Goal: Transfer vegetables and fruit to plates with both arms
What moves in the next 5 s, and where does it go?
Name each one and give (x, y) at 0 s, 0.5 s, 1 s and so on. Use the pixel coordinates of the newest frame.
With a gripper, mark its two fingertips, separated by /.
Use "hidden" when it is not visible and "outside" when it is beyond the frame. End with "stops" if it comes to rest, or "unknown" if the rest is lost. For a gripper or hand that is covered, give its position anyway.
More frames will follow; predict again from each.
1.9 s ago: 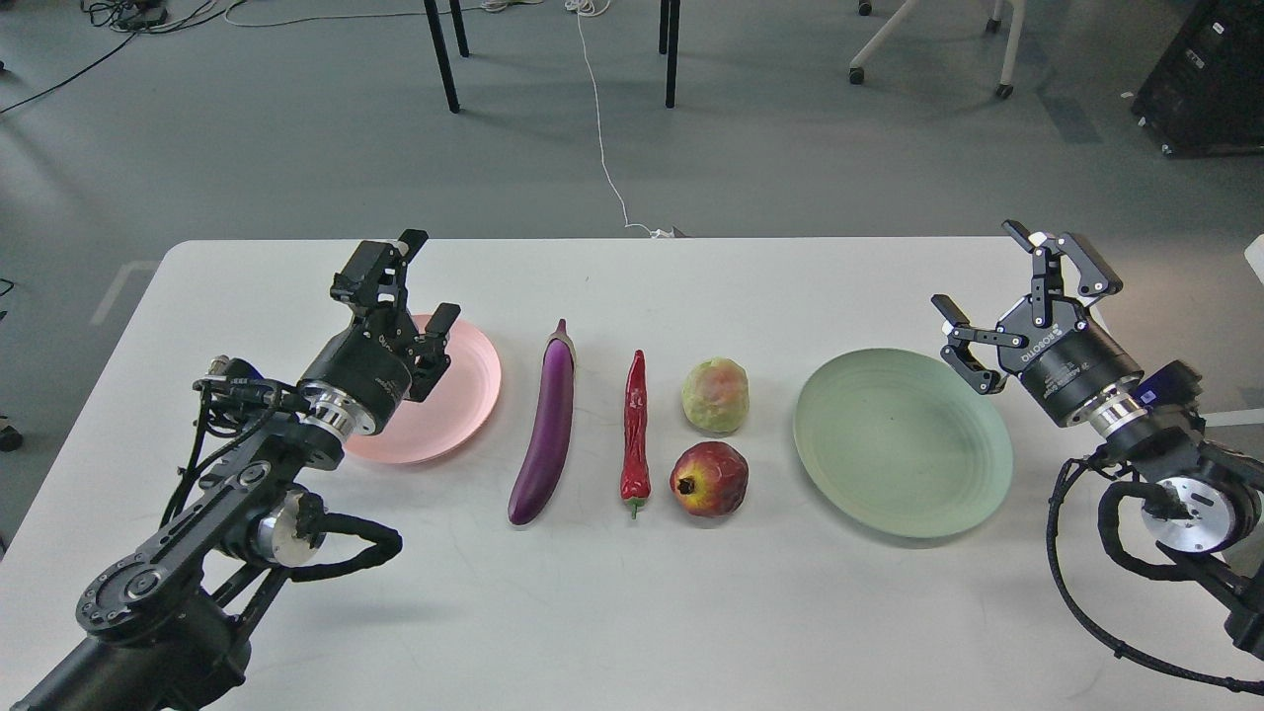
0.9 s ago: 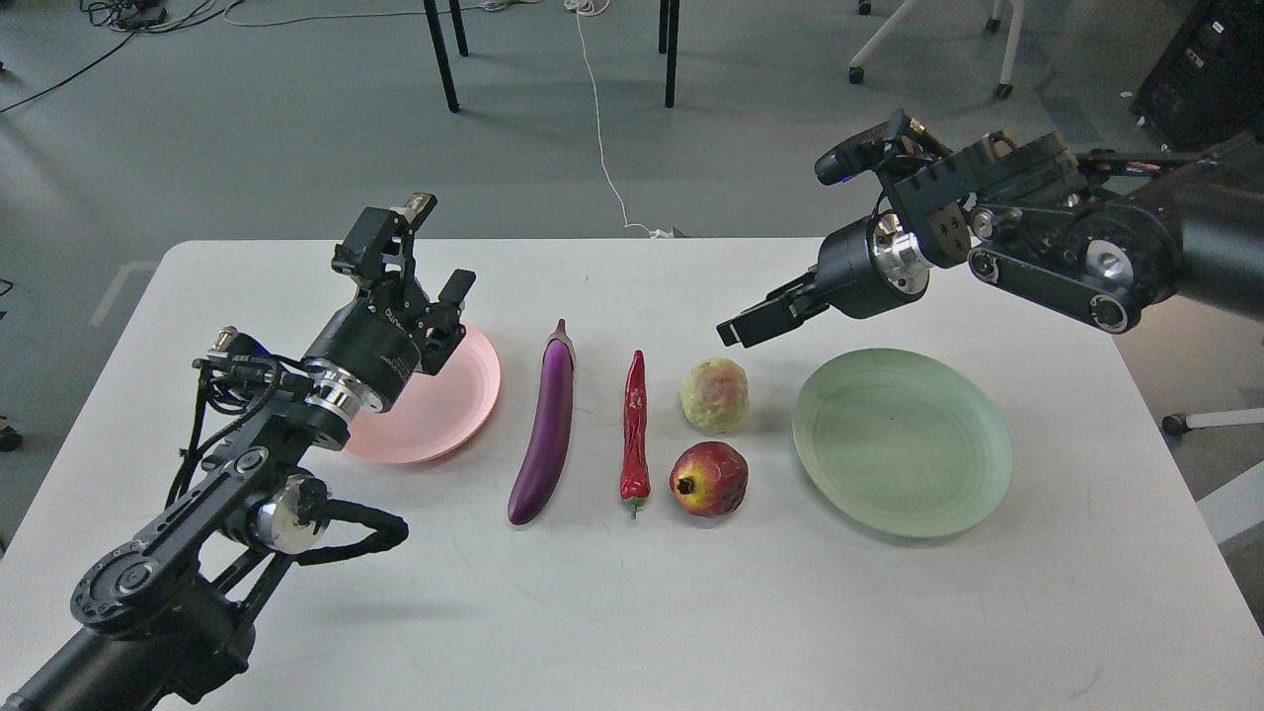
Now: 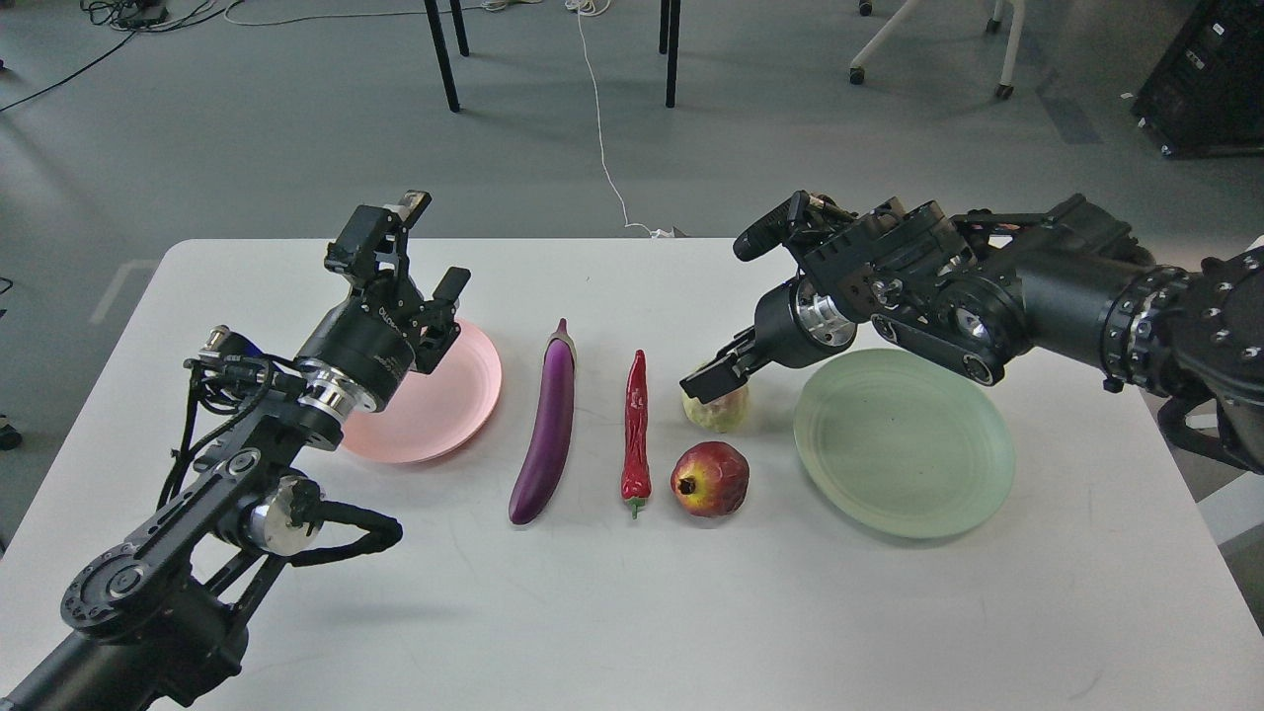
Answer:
green-pink peach: (715, 397) (715, 397) (728, 378) (888, 337) (933, 378) (936, 399) stops
red pomegranate: (709, 480) (709, 480) (709, 480) (709, 480) (709, 480) (709, 480) (709, 480) (711, 473) (717, 456) (784, 404) (892, 448)
robot's right gripper: (687, 389)/(737, 347) (682, 401)/(728, 362) (706, 395)/(730, 373) (859, 317)/(886, 295) (922, 397)/(964, 366) (855, 369)/(905, 327) (700, 459)/(736, 401) (696, 490)/(730, 433) (689, 485)/(705, 460) (754, 388)/(772, 363) (917, 452)/(959, 406)

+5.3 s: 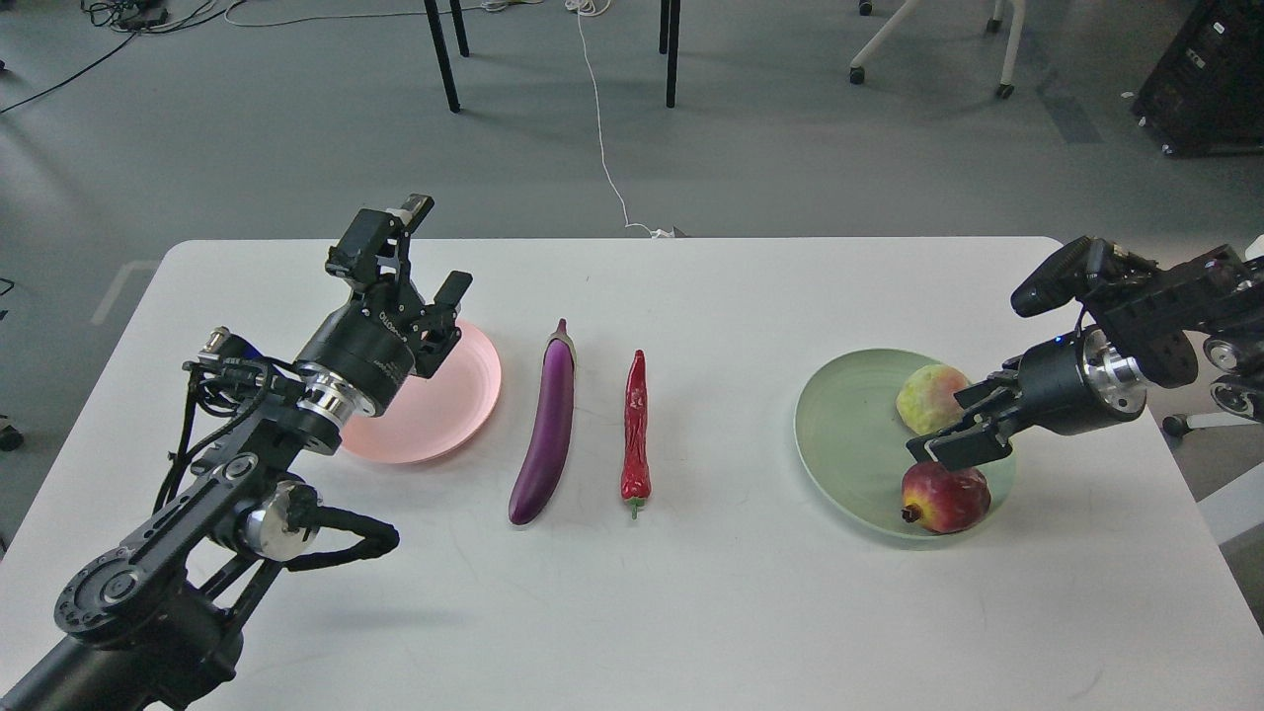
red chili pepper: (636, 434) (636, 434) (636, 434) (636, 434) (636, 434) (631, 433) (628, 411) (563, 366) (397, 358) (393, 381) (393, 381)
robot's left gripper: (428, 201)/(470, 272) (428, 196)/(465, 268) (667, 370)/(611, 361) (668, 404)/(608, 362) (647, 428)/(590, 388) (663, 444)/(619, 414) (651, 431)/(645, 428) (597, 347)/(590, 344) (424, 350)/(374, 340) (493, 336)/(435, 319) (589, 435)/(533, 408)
robot's right gripper: (911, 453)/(956, 405) (840, 208)/(860, 263) (1032, 174)/(963, 247) (1084, 199)/(1007, 268) stops

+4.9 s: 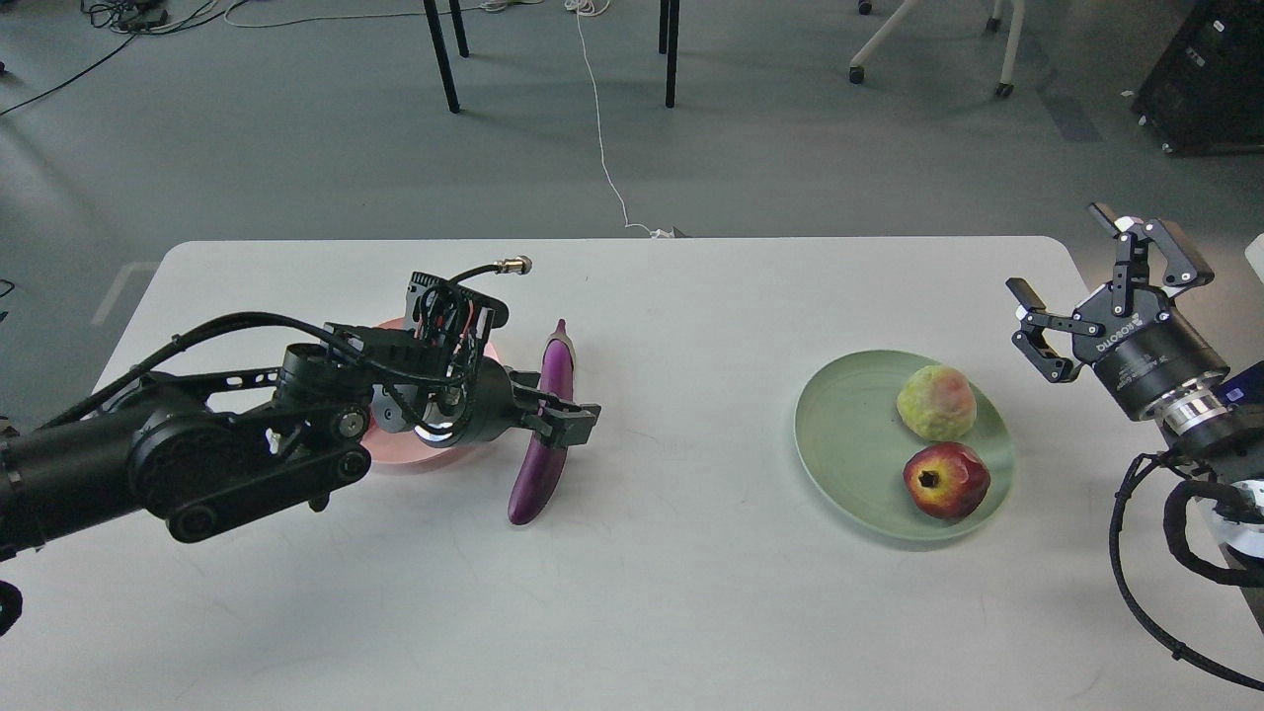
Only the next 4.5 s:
red chili pepper: (393, 381) (393, 381) (393, 381) (393, 381) (393, 381) (393, 379) (393, 367) (393, 352) stops
purple eggplant: (545, 425) (545, 425) (535, 406) (522, 381) (400, 364) (424, 372) (428, 379) (423, 391) stops
robot's left gripper: (597, 416)/(540, 388) (570, 451)/(514, 428) (565, 455)/(540, 445) (551, 435)/(545, 432) (414, 397)/(392, 391) (440, 403)/(415, 396) (434, 403)/(402, 394) (435, 399)/(367, 382) (485, 182)/(445, 232) (412, 160)/(451, 237)
robot's right gripper: (1089, 207)/(1013, 275) (1089, 207)/(1012, 275) (1090, 209)/(1014, 277) (1091, 209)/(1014, 277) (1087, 207)/(1011, 276) (1090, 208)/(1014, 276) (1092, 208)/(1016, 276) (1092, 208)/(1016, 276) (1112, 166)/(1030, 237) (1102, 164)/(1020, 235)

